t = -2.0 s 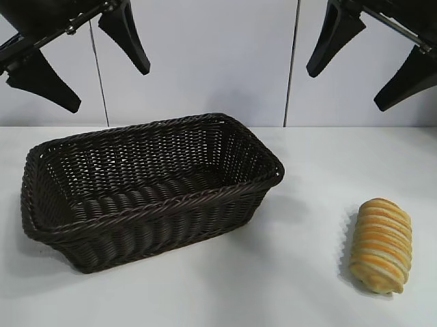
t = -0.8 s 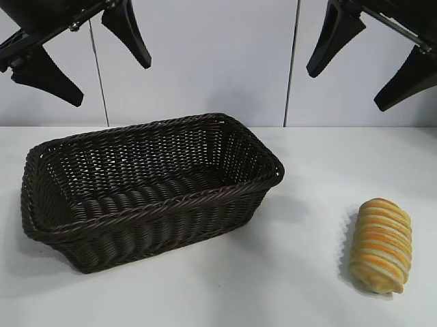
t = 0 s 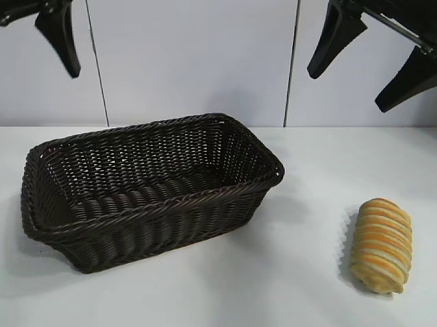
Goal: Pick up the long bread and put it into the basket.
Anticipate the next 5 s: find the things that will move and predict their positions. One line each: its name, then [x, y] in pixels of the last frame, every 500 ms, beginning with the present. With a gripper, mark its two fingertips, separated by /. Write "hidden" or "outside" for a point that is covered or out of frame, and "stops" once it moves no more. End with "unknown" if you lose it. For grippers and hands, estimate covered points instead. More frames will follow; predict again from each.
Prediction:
dark wicker basket: [150, 191] [150, 191] [152, 191] [155, 189] [173, 153] [188, 171] [190, 181] [190, 184] stops
left gripper: [0, 92]/[76, 76] [1, 181]/[72, 166] [28, 195]/[67, 186] [55, 206]/[62, 203] [73, 149]/[80, 146] [92, 165]/[100, 162] [72, 152]/[100, 147] [41, 125]/[95, 119] [18, 104]/[91, 97] outside outside

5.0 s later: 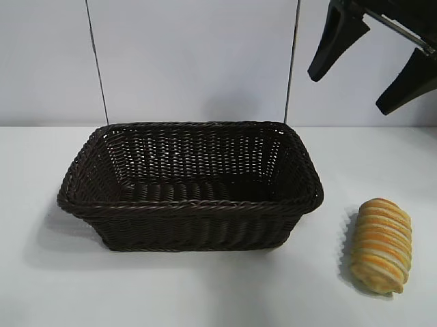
long striped bread: [381, 246] [381, 246] [381, 246] [381, 246] [381, 246] [381, 246] [381, 246] [382, 246] [384, 246] [385, 245] [392, 240]
right gripper: [313, 79]/[381, 112] [315, 81]/[382, 112] [315, 81]/[382, 111] [325, 86]/[394, 111] [341, 93]/[414, 112] [414, 38]/[432, 59] outside outside outside [382, 227]/[429, 245] [396, 224]/[418, 231]

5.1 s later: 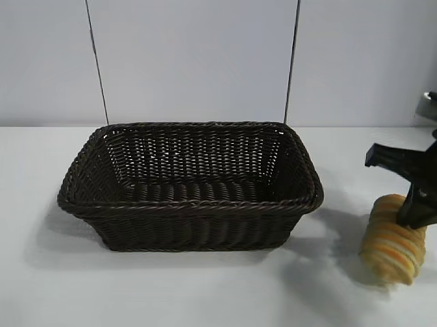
long striped bread: [394, 239] [377, 138] [283, 119] [216, 130] [207, 155] [201, 174] stops
right gripper: [399, 223]/[416, 228] [384, 120]/[399, 124] [288, 100]/[302, 104] [215, 112]/[226, 111] [200, 143]/[208, 136] [195, 146]/[211, 137] [193, 100]/[229, 90] [191, 55]/[246, 43] outside outside outside

